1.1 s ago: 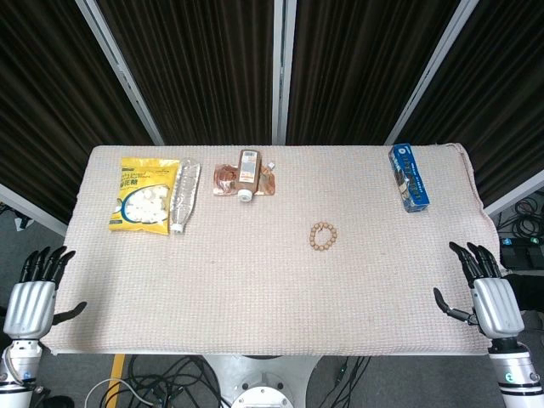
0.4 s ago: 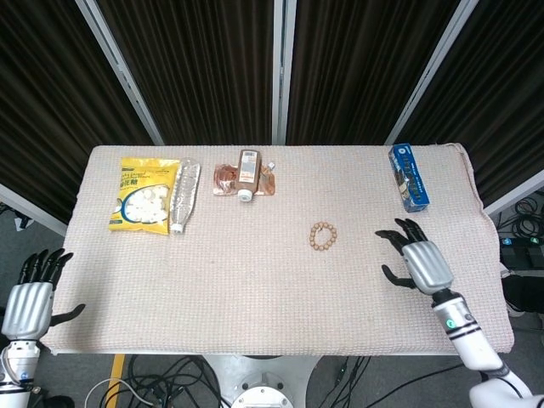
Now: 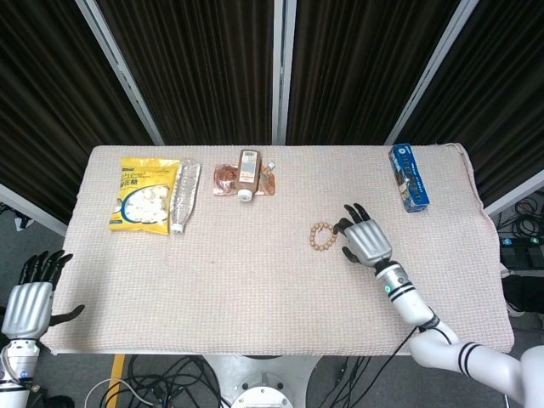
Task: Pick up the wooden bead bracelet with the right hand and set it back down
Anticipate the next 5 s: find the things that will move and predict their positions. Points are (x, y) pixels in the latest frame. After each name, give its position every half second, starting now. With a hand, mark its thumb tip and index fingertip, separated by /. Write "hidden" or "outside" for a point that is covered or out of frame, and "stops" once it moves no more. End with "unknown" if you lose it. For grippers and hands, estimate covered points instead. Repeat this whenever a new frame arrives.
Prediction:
wooden bead bracelet: (323, 236) (323, 236) (323, 236) (325, 239) (325, 249) (327, 260) (326, 278) (331, 270) (335, 264) stops
left robot hand: (84, 306)/(72, 254) (83, 306)/(71, 255) (84, 307)/(72, 256) (86, 305)/(74, 255) (91, 304)/(81, 254) stops
right robot hand: (343, 247)/(335, 231) (326, 247)/(319, 235) (325, 245)/(320, 238) (329, 246)/(325, 239) (332, 250)/(330, 245) (319, 261)/(327, 260) (307, 281)/(319, 281) (307, 268)/(320, 271) (317, 250)/(315, 263) (324, 244)/(318, 258) (324, 243)/(317, 254)

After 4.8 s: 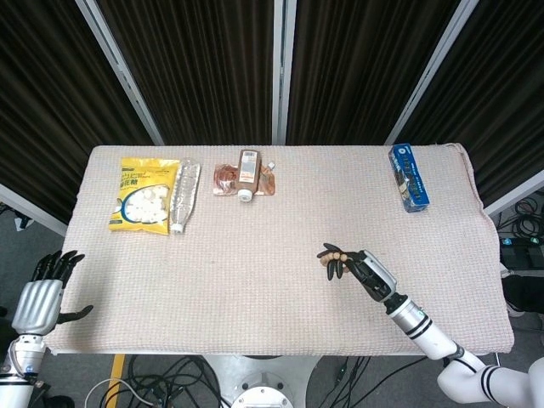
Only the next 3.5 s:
wooden bead bracelet: (336, 262) (335, 258) (334, 255) (336, 247) (345, 238) (325, 244) (312, 249) (306, 252)
left robot hand: (93, 306)/(84, 255) (94, 306)/(86, 255) (94, 307)/(86, 256) (94, 306)/(87, 255) (94, 305)/(86, 254) (94, 301)/(86, 250) (93, 297)/(84, 246) (92, 295)/(83, 244)
right robot hand: (324, 244)/(317, 256) (323, 242)/(317, 251) (319, 245)/(320, 262) (320, 241)/(321, 259) (334, 230)/(329, 249) (345, 253)/(332, 236) (380, 265)/(383, 227) (404, 269)/(421, 222)

